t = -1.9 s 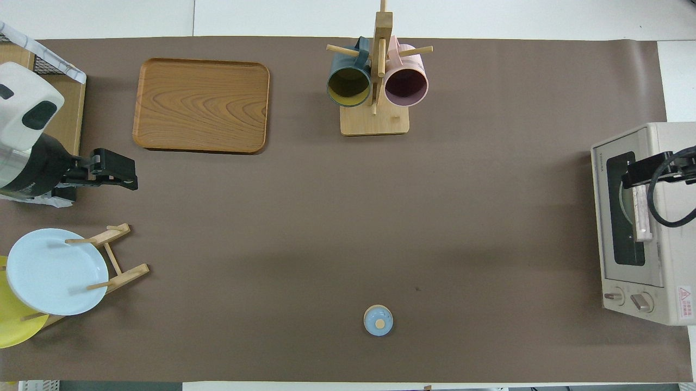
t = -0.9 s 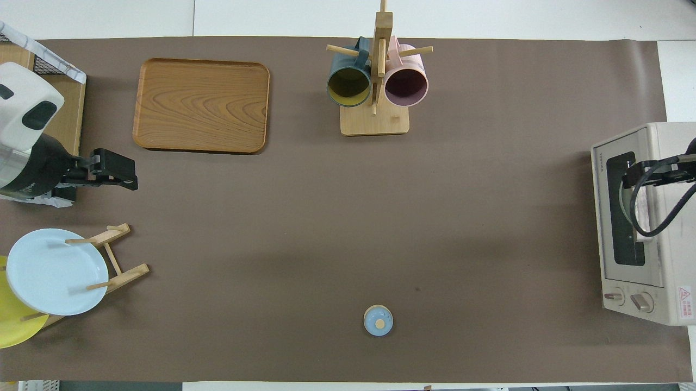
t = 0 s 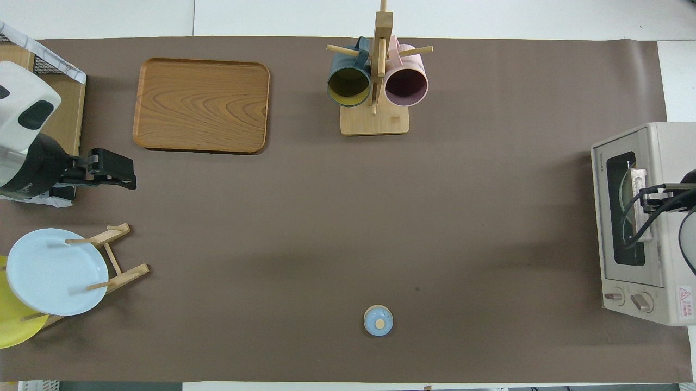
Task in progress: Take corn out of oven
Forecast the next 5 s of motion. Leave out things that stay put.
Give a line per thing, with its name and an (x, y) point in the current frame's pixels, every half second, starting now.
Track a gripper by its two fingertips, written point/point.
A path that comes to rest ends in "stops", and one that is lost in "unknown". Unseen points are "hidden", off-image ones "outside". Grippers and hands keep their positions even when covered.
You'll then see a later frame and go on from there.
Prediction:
toaster oven door: (628, 206) (627, 206) (618, 207) (591, 209) (569, 211) (563, 213) (563, 213) (563, 213) (563, 213) hidden (563, 213)
pale green plate: hidden hidden hidden (648, 192) hidden hidden hidden hidden (613, 196) hidden (436, 205)
yellow corn cob: hidden hidden hidden (643, 193) hidden hidden hidden hidden (605, 198) hidden (442, 209)
robot's right gripper: (649, 207)/(648, 207) (647, 211)/(647, 211) (635, 210)/(635, 210) (563, 206)/(562, 206) (527, 205)/(527, 205) (518, 207)/(518, 207) (563, 193)/(550, 194) (582, 196)/(563, 198) (578, 205)/(566, 207) (546, 202)/(545, 202) (420, 208)/(419, 208)

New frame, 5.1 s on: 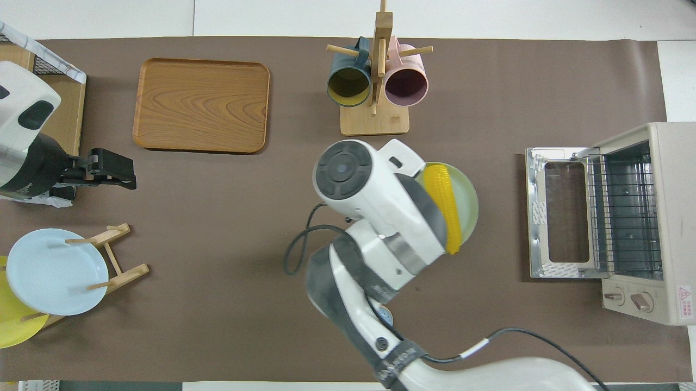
toaster oven door: (563, 213) (563, 213) (563, 213) (563, 213) (563, 213) (563, 213) (567, 212) (583, 210) (625, 206) stops
pale green plate: (436, 205) (378, 222) (367, 226) stops
yellow corn cob: (442, 209) (374, 227) (370, 226) (368, 226) (363, 228) (361, 228) (361, 228) (361, 228) (363, 228) (356, 225) (305, 175)
robot's left gripper: (126, 179)/(67, 190) (126, 179)/(67, 191) (127, 179)/(67, 191) (135, 180)/(76, 190) (195, 195)/(140, 200) (322, 227)/(274, 233) (365, 211)/(326, 222) (368, 199)/(331, 209) (364, 203)/(336, 210) (362, 204)/(342, 209) (305, 138)/(282, 145)
robot's right gripper: (391, 211)/(389, 211) (327, 225)/(326, 225) (331, 209)/(317, 207) (380, 197)/(374, 197) (471, 192)/(471, 192) (505, 202)/(504, 202) (523, 202)/(523, 202) (567, 198)/(567, 198) (612, 197)/(612, 197) (636, 208)/(636, 208) (627, 202)/(625, 202)

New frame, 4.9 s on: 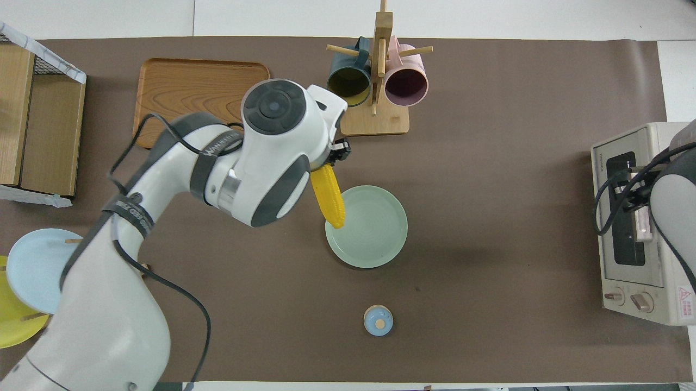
yellow corn cob: (325, 188) (237, 129) (211, 104) (211, 100) (212, 101) (220, 98) stops
robot's left gripper: (329, 157)/(307, 164) (239, 95)/(216, 100) (215, 74)/(194, 76) (215, 69)/(195, 71) (217, 73)/(196, 75) (222, 71)/(184, 74) (187, 73)/(143, 77) (136, 132)/(80, 139) (112, 197)/(51, 205) (125, 198)/(67, 206) (115, 186)/(54, 194)
robot's right gripper: (628, 206)/(627, 206) (641, 180)/(604, 183) (657, 173)/(599, 178) (664, 175)/(605, 180) (675, 177)/(615, 181) (681, 177)/(621, 179) (675, 177)/(616, 179) (677, 171)/(617, 173) stops

